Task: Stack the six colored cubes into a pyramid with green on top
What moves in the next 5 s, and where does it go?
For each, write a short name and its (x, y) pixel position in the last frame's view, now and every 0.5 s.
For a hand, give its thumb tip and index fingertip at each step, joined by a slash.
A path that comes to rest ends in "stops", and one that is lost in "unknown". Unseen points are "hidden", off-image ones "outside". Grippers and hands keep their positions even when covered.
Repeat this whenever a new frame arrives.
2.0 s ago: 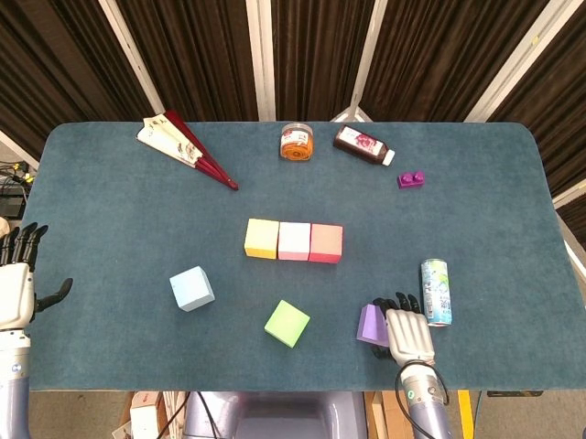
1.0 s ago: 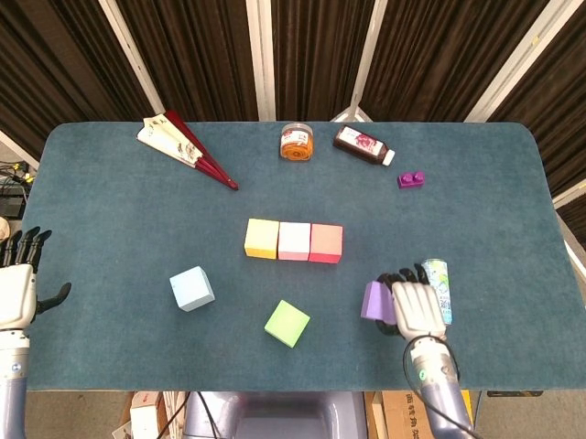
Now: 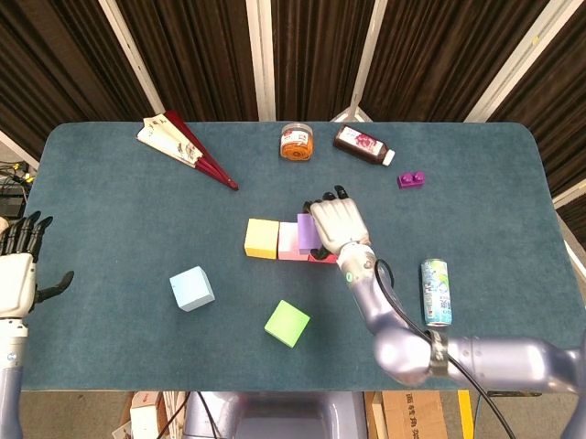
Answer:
left robot hand: (72, 273)/(51, 218) (63, 268)/(35, 214) (62, 269)/(33, 214) stops
right robot hand: (312, 252)/(306, 207) (312, 245)/(308, 201) (310, 242)/(307, 199) (307, 242)/(304, 200) (303, 246)/(299, 205) (302, 245)/(298, 205) (301, 244)/(298, 205) (302, 245)/(299, 205) (303, 244)/(299, 204) (305, 245)/(299, 204) (306, 248)/(299, 203)

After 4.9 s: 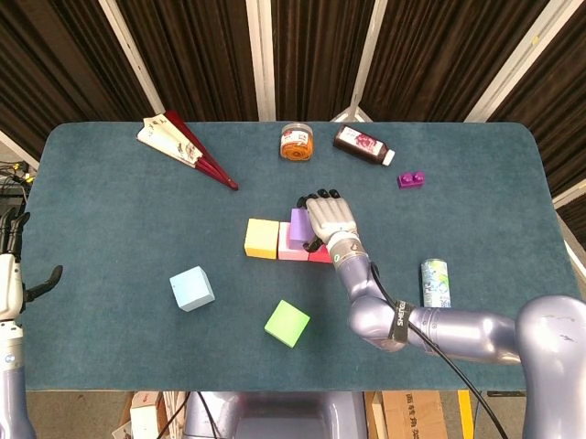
left robot hand: (60, 266)/(28, 214) (64, 266)/(32, 212) (74, 270)/(48, 214) (86, 276)/(73, 218) (97, 280)/(106, 221) (129, 282)/(159, 228) (146, 285)/(190, 241) (158, 300)/(204, 262) (169, 304)/(213, 268) (171, 304)/(212, 271) (175, 302)/(210, 275)
right robot hand: (305, 245)/(299, 203) (309, 256)/(301, 203) (359, 266)/(358, 207) (421, 289)/(432, 229) (447, 312)/(464, 256) (454, 312)/(474, 255) (464, 306)/(490, 253) (464, 306)/(492, 255) (468, 307)/(496, 255) stops

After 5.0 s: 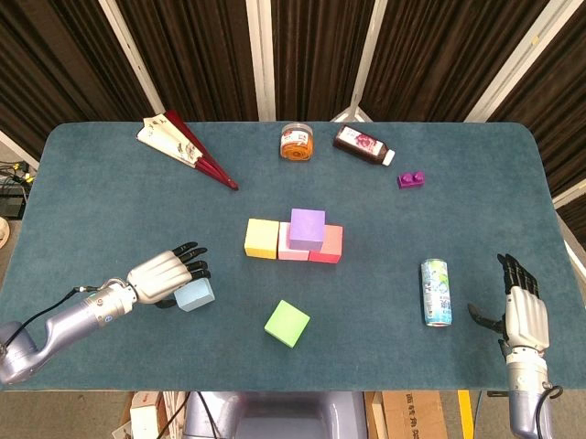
light blue cube: (192, 289) (193, 289) (192, 286) (166, 253) (158, 239) (170, 233) (166, 230) stops
left robot hand: (175, 302)/(210, 275) (176, 301)/(208, 276) (176, 297)/(206, 272) (154, 272)/(170, 234) (155, 257)/(157, 219) (167, 249)/(164, 211) (159, 245)/(157, 201) (144, 240)/(146, 188) (150, 246)/(165, 196) (143, 252)/(157, 199) (151, 252)/(159, 197)
right robot hand: (469, 305)/(498, 255) (469, 305)/(499, 256) (470, 305)/(501, 256) (466, 305)/(496, 256) (464, 306)/(493, 257) (467, 306)/(497, 257) (469, 306)/(498, 257) (469, 305)/(499, 258) (467, 307)/(496, 258) (464, 308)/(492, 260) (461, 310)/(487, 261)

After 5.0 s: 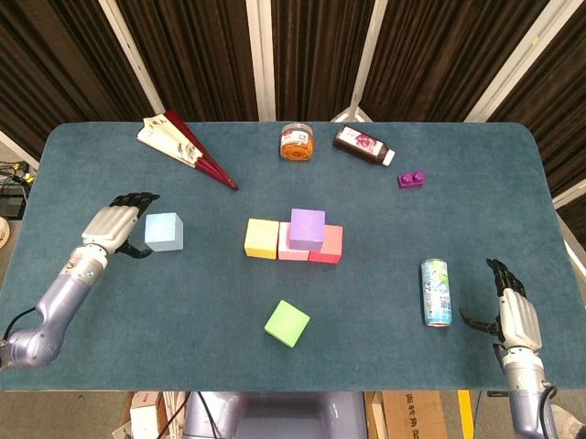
light blue cube: (164, 231) (164, 231) (164, 231) (164, 231) (164, 231) (164, 231) (163, 231) (172, 225) (208, 221) (238, 223) (256, 227)
left robot hand: (151, 252)/(159, 197) (159, 252)/(168, 200) (163, 248)/(171, 199) (163, 246)/(170, 203) (162, 246)/(169, 208) (162, 247)/(169, 211) (161, 245)/(168, 211) (169, 239)/(179, 204) (203, 234)/(218, 200) (233, 237)/(247, 201) (252, 241)/(264, 204)
right robot hand: (461, 310)/(487, 261) (460, 310)/(486, 261) (462, 309)/(489, 261) (463, 309)/(491, 261) (462, 309)/(490, 261) (463, 308)/(492, 261) (464, 307)/(493, 261) (466, 307)/(494, 261) (468, 307)/(498, 260) (472, 307)/(502, 260) (475, 307)/(506, 259)

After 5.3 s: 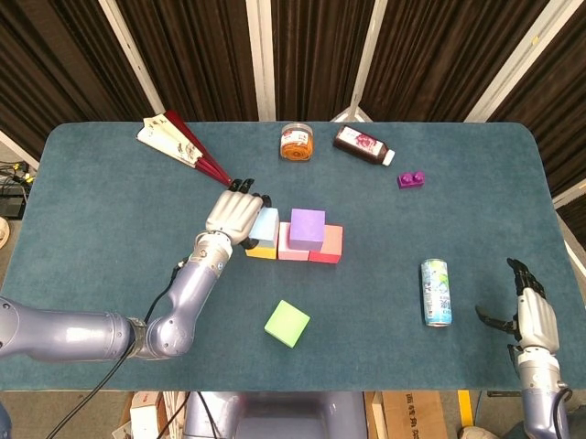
light blue cube: (261, 227) (265, 227) (266, 227) (268, 228) (271, 229) stops
left robot hand: (257, 241)/(269, 204) (262, 241)/(273, 204) (264, 242)/(274, 204) (268, 242)/(277, 204) (271, 242)/(279, 205) (273, 243)/(281, 205) (275, 244)/(283, 206) (273, 244)/(282, 206) (273, 244)/(281, 207) (274, 245)/(283, 205) (273, 245)/(284, 197)

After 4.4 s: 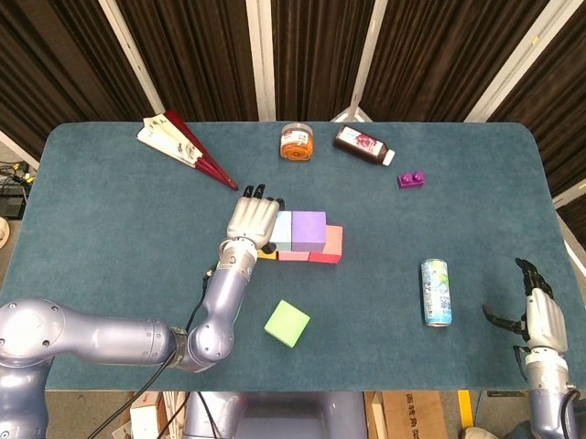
left robot hand: (275, 245)/(283, 207) (273, 245)/(284, 198) (253, 244)/(267, 190) (210, 251)/(223, 197) (193, 267)/(206, 218) (209, 279)/(224, 233) (220, 283)/(237, 235) (226, 284)/(242, 236) (229, 285)/(244, 237) (232, 286)/(246, 238) (234, 288)/(249, 239)
right robot hand: (483, 306)/(516, 259) (485, 306)/(517, 259) (482, 308)/(514, 260) (475, 310)/(505, 261) (472, 310)/(501, 262) (474, 309)/(503, 261) (476, 308)/(507, 261) (477, 308)/(508, 261) stops

